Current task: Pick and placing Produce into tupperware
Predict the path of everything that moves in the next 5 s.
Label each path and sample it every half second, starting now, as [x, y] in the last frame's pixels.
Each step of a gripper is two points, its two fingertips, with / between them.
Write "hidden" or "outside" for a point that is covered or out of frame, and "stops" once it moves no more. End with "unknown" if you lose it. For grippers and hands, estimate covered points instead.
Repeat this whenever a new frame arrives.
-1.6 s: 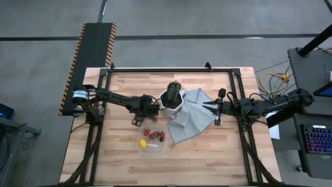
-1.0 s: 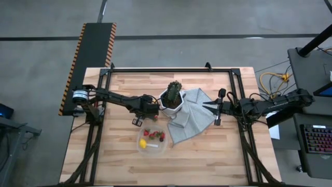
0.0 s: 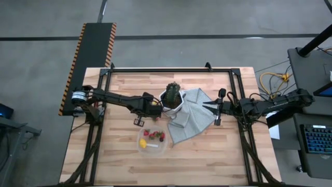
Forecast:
robot's left gripper: [146, 110]/[146, 110] [140, 105]/[140, 105] [136, 104]/[136, 105] [136, 100]/[136, 108] [136, 102]/[135, 109] [138, 103]/[136, 110] stops

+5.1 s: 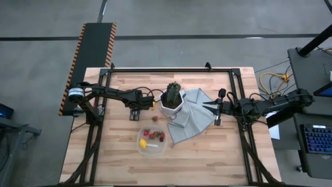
robot's left gripper: [138, 104]/[138, 109] [138, 105]/[138, 108] [138, 106]/[138, 108] [140, 106]/[139, 108] [140, 105]/[140, 108] [147, 113]/[147, 116] [152, 128]/[152, 131] [152, 135]/[152, 138] [152, 133]/[151, 139] [153, 125]/[152, 132] [152, 110]/[156, 113]

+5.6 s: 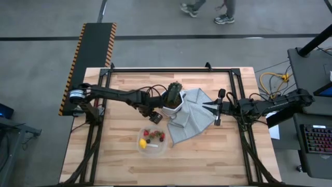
robot's left gripper: [151, 115]/[155, 118] [151, 117]/[156, 120] [152, 118]/[156, 121] [152, 118]/[156, 122] [152, 119]/[156, 122] [153, 119]/[157, 122] [155, 120]/[155, 121] [154, 122]/[154, 122] [152, 117]/[152, 117] [150, 113]/[150, 113] [151, 125]/[151, 125]

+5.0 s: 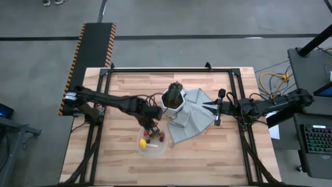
red strawberry: [155, 124] hidden hidden hidden hidden [161, 145] stops
robot's left gripper: [151, 125]/[151, 125] [150, 137]/[150, 137] [151, 142]/[151, 142] [152, 139]/[153, 142] [149, 103]/[152, 106] [152, 98]/[155, 100] [151, 100]/[156, 103] [149, 98]/[155, 101] [146, 99]/[152, 102] [149, 100]/[156, 103] [151, 102]/[157, 105]

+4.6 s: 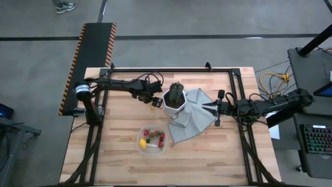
orange slice: [153, 105] hidden hidden hidden hidden hidden hidden [157, 143] stops
robot's left gripper: [149, 100]/[156, 103] [151, 102]/[157, 105] [153, 104]/[154, 105] [149, 106]/[149, 106] [148, 118]/[148, 118] [151, 137]/[151, 137] [152, 136]/[153, 139] [170, 120]/[171, 127] [141, 95]/[141, 103] [125, 98]/[125, 104] [125, 104]/[125, 105]
robot's right gripper: [202, 107]/[202, 105] [202, 107]/[202, 105] [202, 107]/[202, 105] [202, 107]/[202, 105] [202, 107]/[202, 105] [202, 106]/[202, 104] [202, 107]/[202, 105] [203, 106]/[203, 104] [206, 105]/[206, 103] [212, 100]/[213, 98] [216, 101]/[216, 99]

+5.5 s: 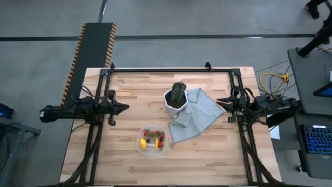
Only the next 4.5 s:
robot's right gripper: [216, 101]/[216, 100] [216, 102]/[216, 100] [215, 103]/[215, 101] [217, 115]/[217, 115] [213, 114]/[213, 114] [210, 115]/[210, 115] stops

